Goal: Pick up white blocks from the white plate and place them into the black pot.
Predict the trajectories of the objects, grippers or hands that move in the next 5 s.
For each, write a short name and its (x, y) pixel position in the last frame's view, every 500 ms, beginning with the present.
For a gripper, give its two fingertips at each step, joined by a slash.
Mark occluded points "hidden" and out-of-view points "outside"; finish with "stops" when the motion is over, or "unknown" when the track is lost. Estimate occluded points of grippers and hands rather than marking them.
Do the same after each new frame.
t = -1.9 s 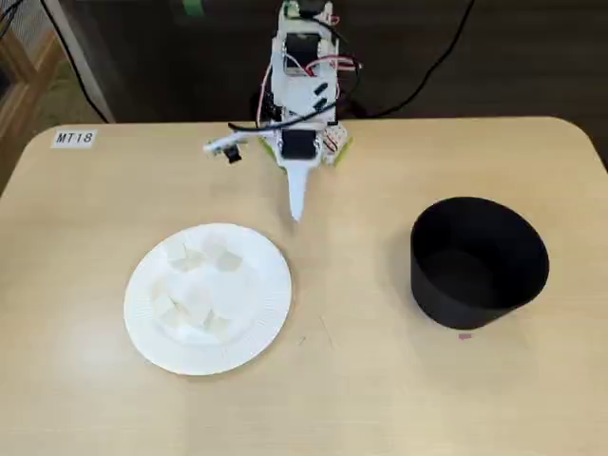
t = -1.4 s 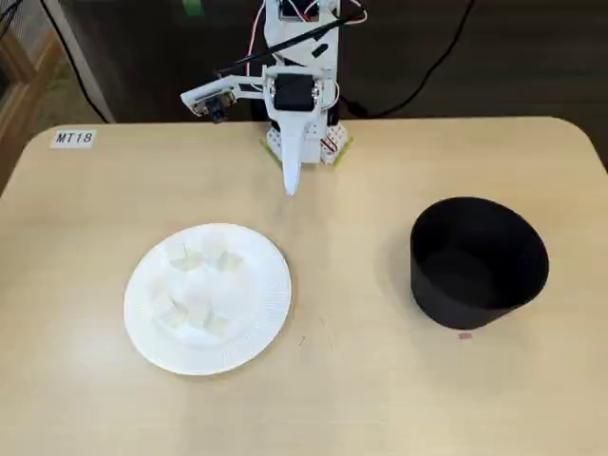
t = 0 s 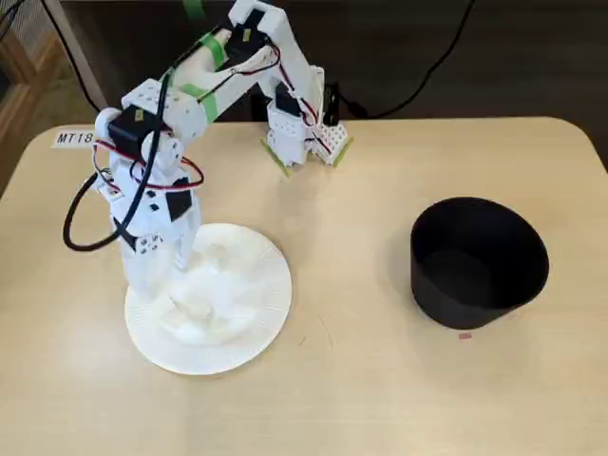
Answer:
white block: (165, 308) (165, 308) (164, 309) (197, 315) (461, 250) (517, 221) (478, 250) (463, 262) stops
white robot gripper: (145, 299)/(182, 268) (144, 312)/(188, 282) (145, 327)/(179, 301) (190, 332)/(210, 309) (476, 261)/(461, 242) (537, 232)/(512, 217) (499, 241)/(485, 232) (342, 249)/(341, 243) (222, 242)/(226, 237) (182, 233)/(196, 226) (148, 261)/(200, 237)

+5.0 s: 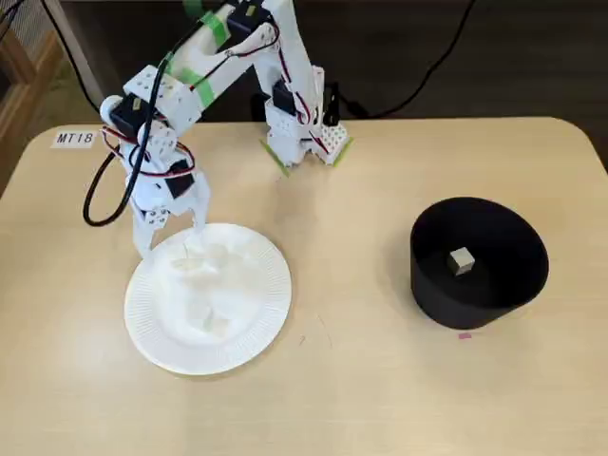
white block: (177, 253) (177, 253) (161, 268) (205, 278) (339, 283) (472, 287) (492, 284) (483, 272) stops
white robot gripper: (148, 261)/(200, 237) (149, 270)/(199, 243) (141, 281)/(179, 260) (196, 283)/(218, 265) (348, 270)/(343, 254) (500, 257)/(469, 242) (401, 233)/(381, 221) (223, 198)/(227, 192) (213, 221)/(227, 205) (206, 244)/(226, 225) (200, 266)/(225, 244)

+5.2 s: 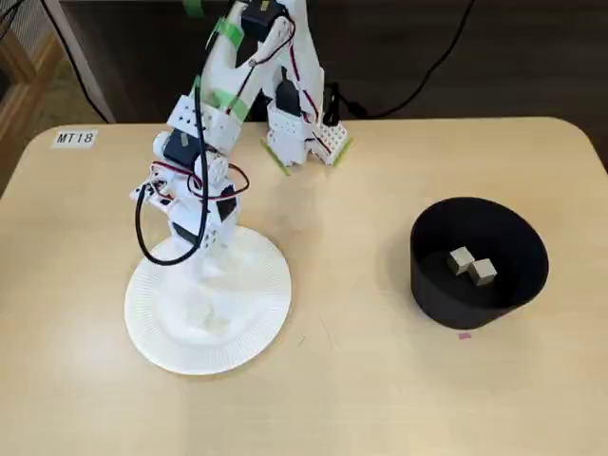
white block: (214, 257) (300, 246) (386, 234) (472, 222) (488, 285) (489, 292) stops
white block: (199, 315) (199, 315) (199, 315) (199, 315) (199, 315) (199, 315) (199, 315) (199, 315) (198, 316) (196, 317) (276, 366)
white robot gripper: (198, 276)/(225, 252) (295, 261)/(306, 240) (393, 247)/(387, 228) (491, 233)/(468, 217) (466, 236)/(454, 228) (317, 237)/(316, 231) (235, 286)/(238, 276) (192, 329)/(206, 305) (181, 337)/(207, 301) (184, 335)/(203, 307) (275, 377)/(277, 351)

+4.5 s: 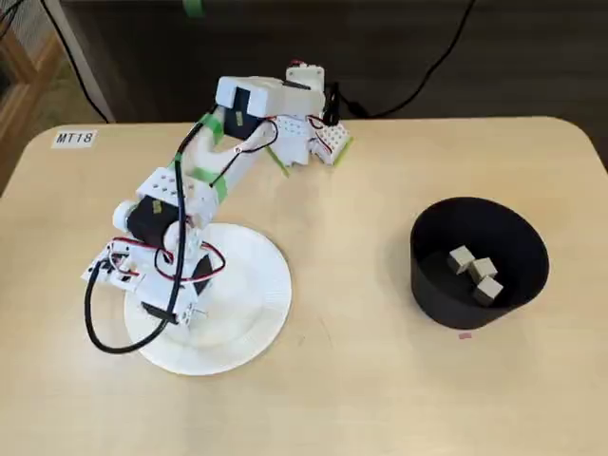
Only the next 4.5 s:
white block: (196, 317) (276, 366) (436, 275) (470, 257) (466, 297) (465, 307) stops
white robot gripper: (184, 335)/(203, 307) (275, 377)/(277, 351) (451, 292)/(432, 266) (493, 272)/(463, 246) (489, 227)/(477, 218) (435, 216)/(430, 211) (369, 216)/(366, 211) (303, 216)/(303, 211) (307, 236)/(307, 231) (307, 236)/(307, 231)

